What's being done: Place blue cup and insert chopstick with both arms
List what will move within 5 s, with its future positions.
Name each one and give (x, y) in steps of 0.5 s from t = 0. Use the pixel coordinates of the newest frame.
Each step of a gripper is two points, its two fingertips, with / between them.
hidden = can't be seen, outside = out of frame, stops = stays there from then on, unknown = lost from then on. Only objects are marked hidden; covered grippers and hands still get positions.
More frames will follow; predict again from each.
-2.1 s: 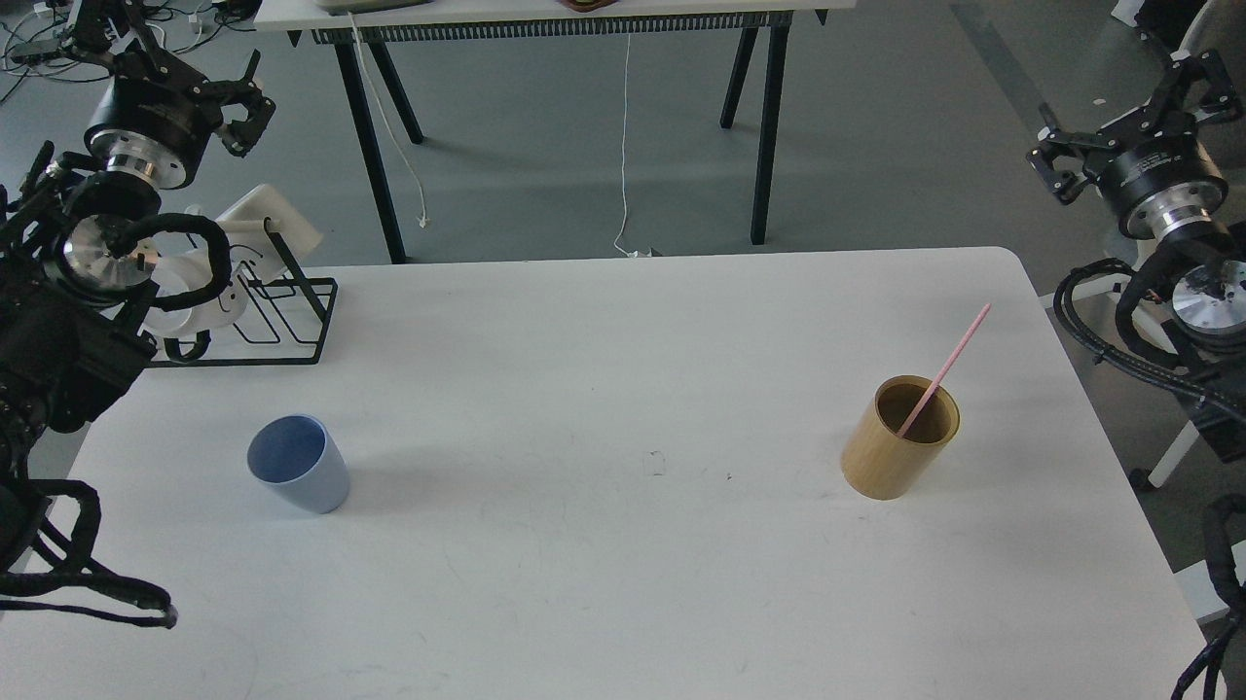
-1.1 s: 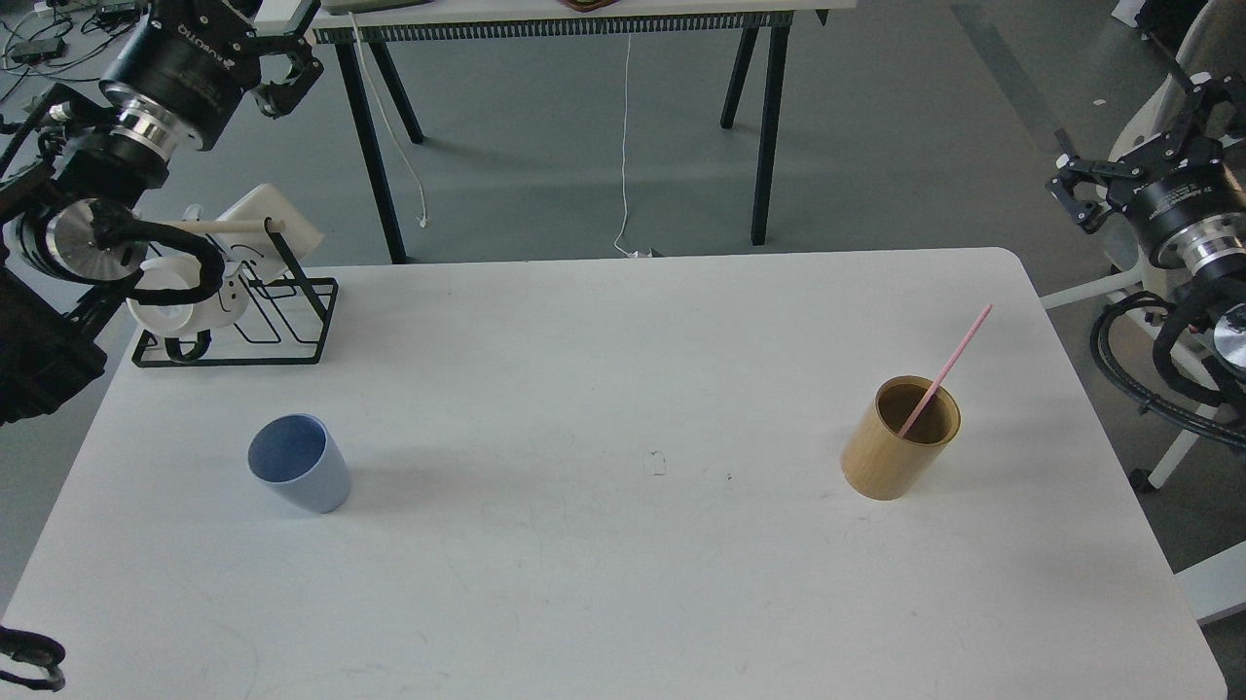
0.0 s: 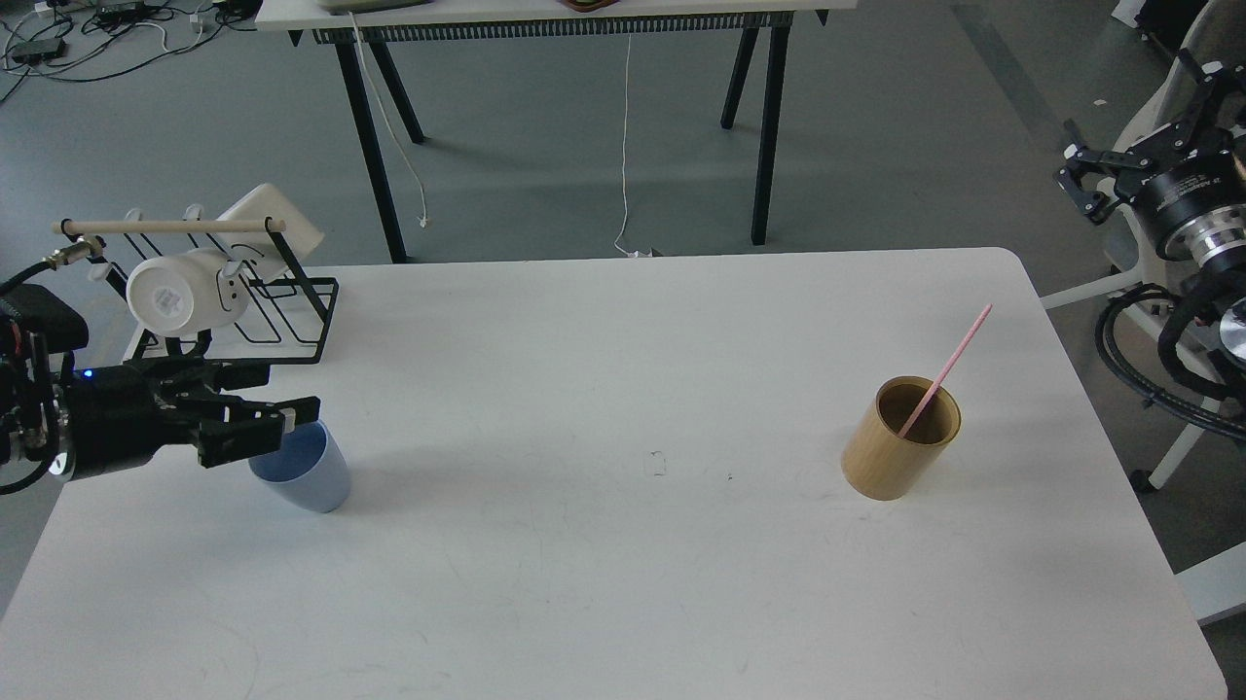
blue cup: (298, 463) (298, 463) (297, 462) (356, 435) (552, 403) (691, 465) (691, 487) stops
robot's left gripper: (310, 403)/(262, 372) (273, 422)/(235, 397) (256, 434)/(248, 428) (270, 401)/(270, 401) (552, 351)/(552, 351) (693, 424)/(692, 422) (688, 463)/(664, 417) (717, 336)/(662, 287) outside/(577, 68) outside/(301, 2) outside/(242, 41)
robot's right gripper: (1178, 52)/(1073, 116) (1177, 53)/(1074, 117) (1184, 51)/(1080, 115) (1194, 44)/(1088, 109) outside/(1143, 25) outside/(1152, 54) outside/(1151, 53) outside/(1196, 46) (1142, 11)/(1090, 115) (1005, 184)/(1053, 221) (928, 316)/(971, 320)

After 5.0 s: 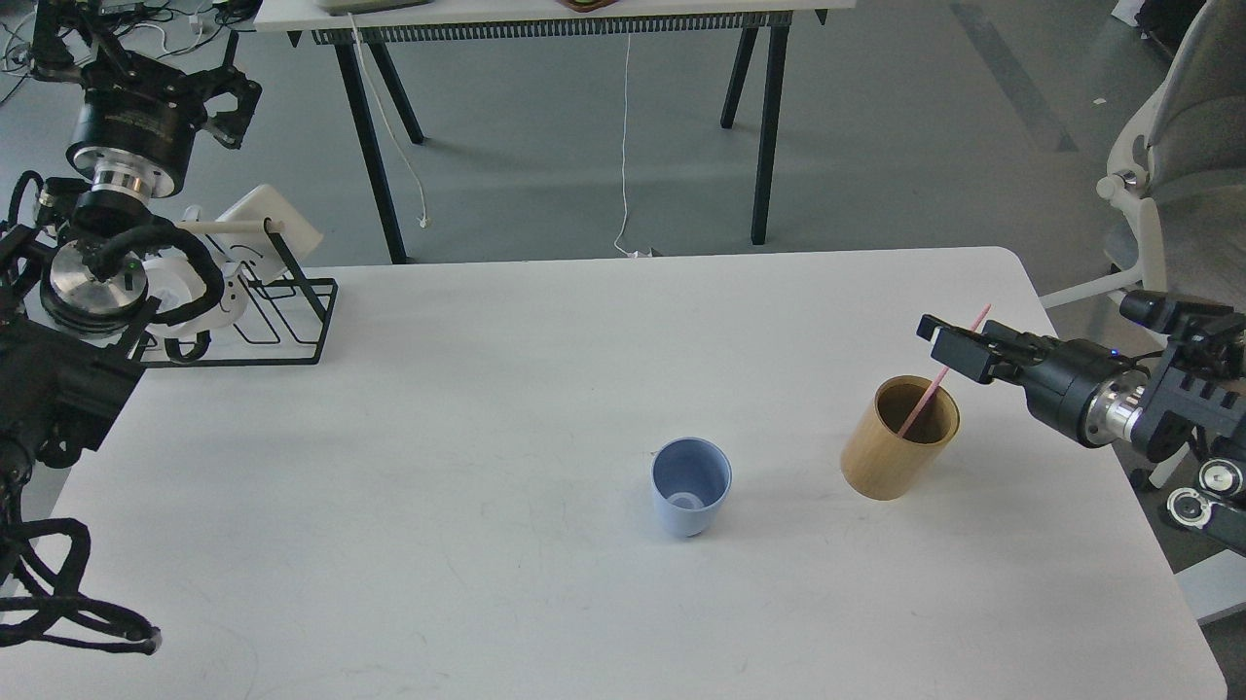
blue cup: (691, 486) (691, 486) (691, 486) (691, 486) (691, 486) (691, 487) (691, 490) (689, 492) (689, 492) (686, 513) (689, 512)
pink chopstick: (936, 383) (938, 385) (966, 315) (943, 204) (736, 328) (702, 405) (706, 412) (722, 388) (717, 411) (700, 439) (702, 442)
robot's left gripper: outside/(242, 41) outside/(237, 43) outside/(221, 38) stops
robot's right gripper: (926, 322)/(968, 326) (925, 367)/(930, 367) (951, 314)/(951, 314) (934, 124)/(934, 124) (696, 323)/(696, 323) (677, 387)/(678, 387) (670, 406)/(699, 395) (690, 363)/(724, 352) (687, 393)/(719, 383) (676, 422)/(683, 419) (675, 425)/(689, 420)

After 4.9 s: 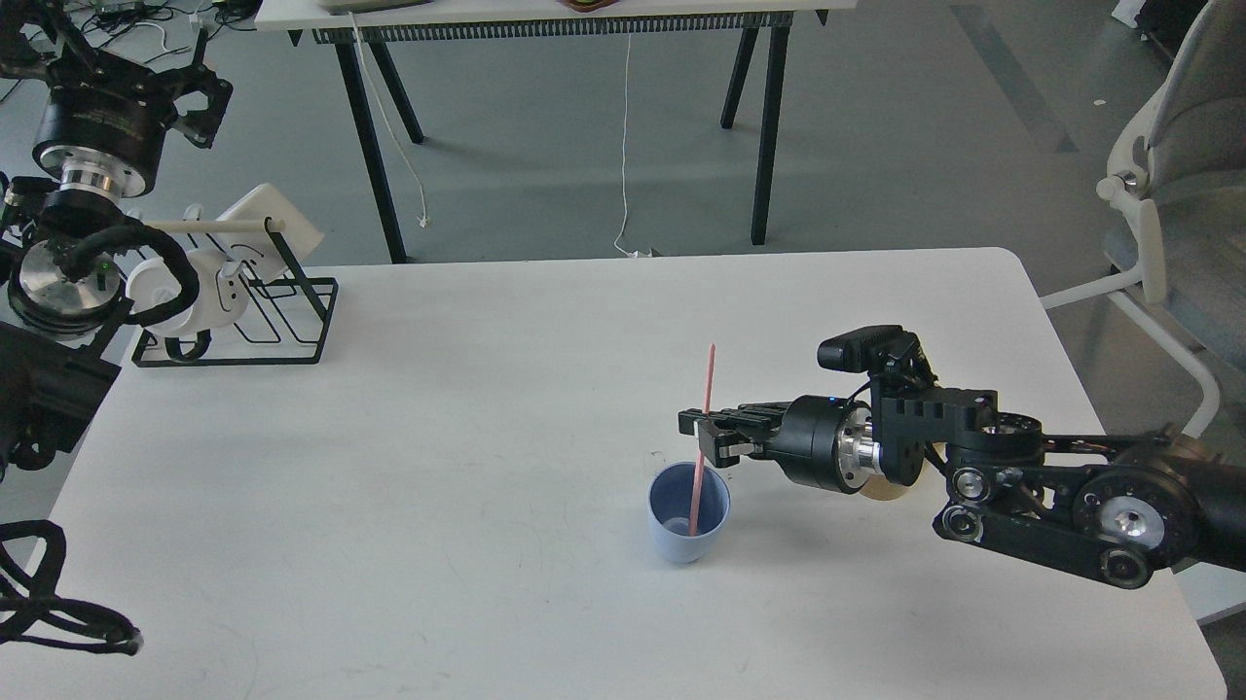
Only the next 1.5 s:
robot's right gripper: (683, 423)/(684, 422) (659, 430)/(703, 413) (674, 297)/(728, 295) outside

